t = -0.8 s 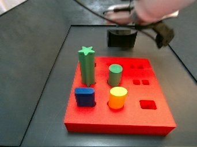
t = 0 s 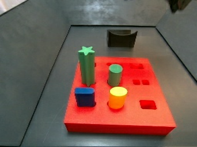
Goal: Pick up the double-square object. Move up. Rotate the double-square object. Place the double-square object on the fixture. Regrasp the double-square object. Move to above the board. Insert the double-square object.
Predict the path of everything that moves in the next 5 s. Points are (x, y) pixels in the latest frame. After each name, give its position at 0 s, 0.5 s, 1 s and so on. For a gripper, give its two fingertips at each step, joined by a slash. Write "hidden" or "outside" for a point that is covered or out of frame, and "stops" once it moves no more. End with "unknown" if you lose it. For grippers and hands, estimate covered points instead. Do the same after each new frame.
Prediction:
blue-gray two-pronged double-square peg: hidden hidden hidden hidden (102, 4) (101, 8) (113, 13) (132, 20) (149, 23) (159, 28) (160, 37)
gripper: outside outside outside outside outside outside outside outside (165, 10)/(146, 12) (171, 21)/(152, 22) (173, 34)/(155, 34)

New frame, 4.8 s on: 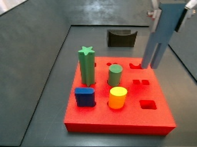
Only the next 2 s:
blue-gray two-pronged double-square peg: (162, 33) (157, 44) (153, 54) (153, 58) (153, 62)
gripper: (174, 31)/(156, 31) (169, 43)/(151, 43) (164, 52)/(147, 52) (166, 53)/(149, 53) (164, 63)/(148, 62)

